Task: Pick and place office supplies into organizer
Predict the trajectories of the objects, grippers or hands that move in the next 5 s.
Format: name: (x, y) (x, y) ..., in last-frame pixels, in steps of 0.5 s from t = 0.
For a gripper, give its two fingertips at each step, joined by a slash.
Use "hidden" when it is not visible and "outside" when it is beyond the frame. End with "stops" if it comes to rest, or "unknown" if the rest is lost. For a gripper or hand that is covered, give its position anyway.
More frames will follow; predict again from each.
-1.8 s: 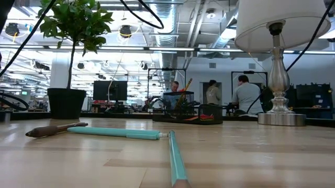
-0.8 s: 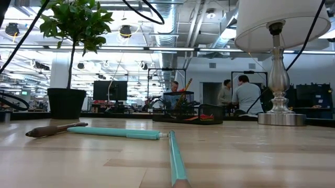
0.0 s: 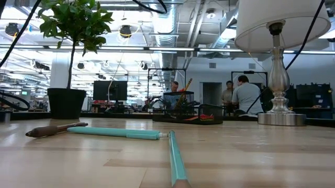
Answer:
lavender pen: hidden hidden hidden hidden hidden hidden (187, 31) (191, 39) (198, 41) (163, 37) (159, 59)
robot's left gripper: outside outside outside outside outside outside outside (211, 25)/(211, 24) (221, 46)/(222, 46) (179, 46)/(180, 46) (172, 75)/(172, 75)

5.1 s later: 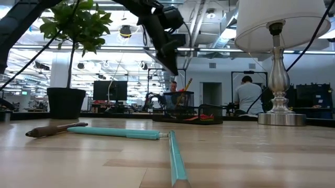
lavender pen: (160, 62) (165, 72) (159, 87) (146, 107) (137, 119) stops
robot's left gripper: (176, 76)/(176, 76) (178, 92)/(178, 92) (184, 96)/(185, 96) (184, 97)/(185, 98) (185, 85)/(187, 86) (152, 52)/(155, 51) (169, 61)/(171, 59) (121, 53)/(123, 55) (116, 64)/(120, 59) (126, 92)/(129, 91) (137, 109)/(142, 111)

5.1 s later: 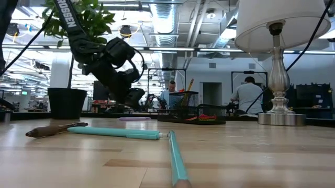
lavender pen: (135, 119) (135, 119) (135, 119) (136, 119) (137, 119) (138, 120) (142, 120) (143, 114) (142, 105) (171, 61) (171, 70)
robot's left gripper: (135, 108)/(140, 110) (131, 113)/(137, 115) (125, 120)/(132, 122) (125, 126)/(130, 127) (126, 129)/(131, 130) (123, 130)/(130, 131) (124, 130)/(128, 130) (126, 130)/(126, 130) (131, 96)/(131, 96) (158, 44)/(158, 44) (164, 53)/(164, 53)
robot's right gripper: outside (268, 0)/outside outside outside outside outside (270, 5)/(270, 5) (271, 5)/(271, 5) (270, 4)/(270, 4) (270, 2)/(270, 3) (277, 5)/(276, 6)

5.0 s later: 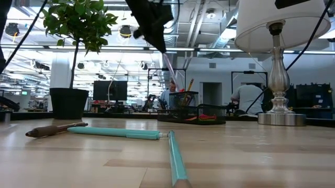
lavender pen: (171, 70) (179, 93) (184, 104) stops
brown pen: (57, 130) (57, 130) (57, 130) (57, 130) (57, 130) (57, 130) (57, 130) (57, 130) (57, 130) (78, 118) (117, 97)
teal click pen: (118, 133) (118, 133) (118, 133) (118, 133) (118, 133) (118, 133) (118, 133) (120, 133) (123, 133) (149, 136) (187, 140)
teal pencil: (176, 160) (176, 160) (176, 160) (176, 160) (176, 160) (176, 160) (176, 160) (176, 160) (176, 160) (239, 155) (333, 149)
robot's left gripper: (164, 53)/(164, 53) (174, 60)/(174, 60) (176, 59)/(176, 59) (164, 15)/(164, 15) outside (75, 65)/(77, 62) (52, 106)/(57, 106) (47, 126)/(56, 128) (29, 137)/(36, 141) (48, 143)/(49, 144) (114, 80)/(114, 81)
robot's right gripper: (277, 5)/(276, 6) (286, 12)/(284, 13) (285, 12)/(284, 13) (286, 12)/(284, 13) outside outside outside outside outside outside outside

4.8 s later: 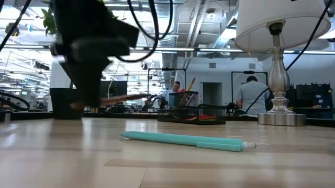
brown pen: (109, 100) (130, 94) (151, 88) (172, 81) (173, 90) (174, 98) (175, 101) stops
robot's left gripper: (89, 107)/(90, 108) (140, 62)/(141, 63) (161, 49)/(161, 50) (161, 66)/(161, 66) (167, 78)/(165, 80) (170, 75)/(164, 79) (170, 60)/(166, 66) (159, 46)/(161, 43) (151, 34)/(142, 30) outside (140, 30)/(134, 22)
robot's right gripper: outside outside outside outside/(281, 5) outside outside outside outside outside outside outside

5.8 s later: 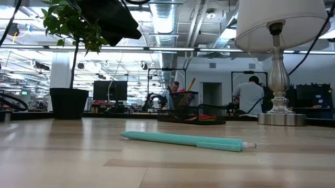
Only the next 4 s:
robot's left gripper: (141, 36)/(138, 28) (142, 37)/(140, 29) (140, 40)/(138, 32) (135, 47)/(132, 39) (134, 48)/(131, 41) (134, 48)/(132, 41) (134, 49)/(132, 42) (136, 47)/(134, 39) (144, 36)/(142, 27)
robot's right gripper: outside outside outside outside outside outside outside outside (320, 115)/(318, 115)

